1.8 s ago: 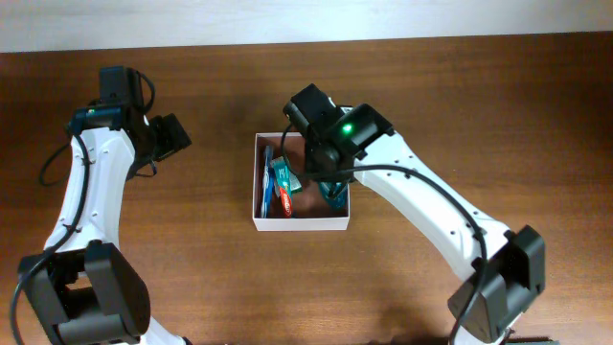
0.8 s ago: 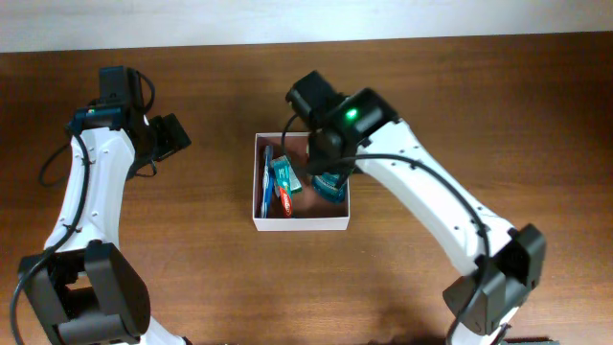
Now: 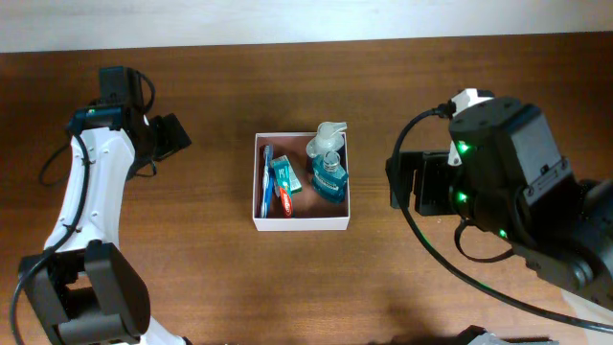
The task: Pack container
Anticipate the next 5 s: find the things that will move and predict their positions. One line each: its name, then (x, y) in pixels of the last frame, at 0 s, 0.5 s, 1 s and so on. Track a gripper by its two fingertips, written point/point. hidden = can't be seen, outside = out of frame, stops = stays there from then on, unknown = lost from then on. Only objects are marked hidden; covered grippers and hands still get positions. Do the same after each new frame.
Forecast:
robot's left gripper: (139, 165)/(180, 142) (139, 165)/(180, 142) (139, 165)/(180, 141) (139, 165)/(180, 142) (139, 165)/(180, 142) (138, 165)/(180, 142) (138, 165)/(180, 142) (139, 166)/(180, 142) (138, 165)/(180, 142) (138, 166)/(180, 142) (146, 145)/(192, 123)
robot's right gripper: (388, 166)/(451, 165) (386, 162)/(449, 161) (456, 183)/(523, 180) (481, 247)/(537, 250) (438, 214)/(483, 211) (422, 204)/(463, 200) (410, 213)/(456, 206) (407, 218)/(454, 207) stops

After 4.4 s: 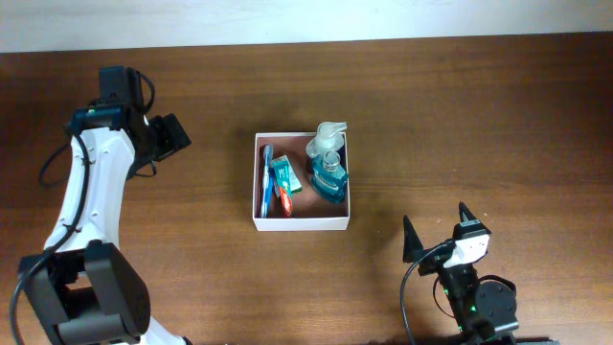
robot's left gripper: (138, 166)/(180, 142) (142, 153)/(186, 130) (116, 142)/(172, 118) (71, 201)/(136, 180) (89, 280)/(150, 261) (128, 243)/(179, 226) (134, 212)/(181, 202) (149, 218)/(193, 208) (151, 221)/(202, 216) stops

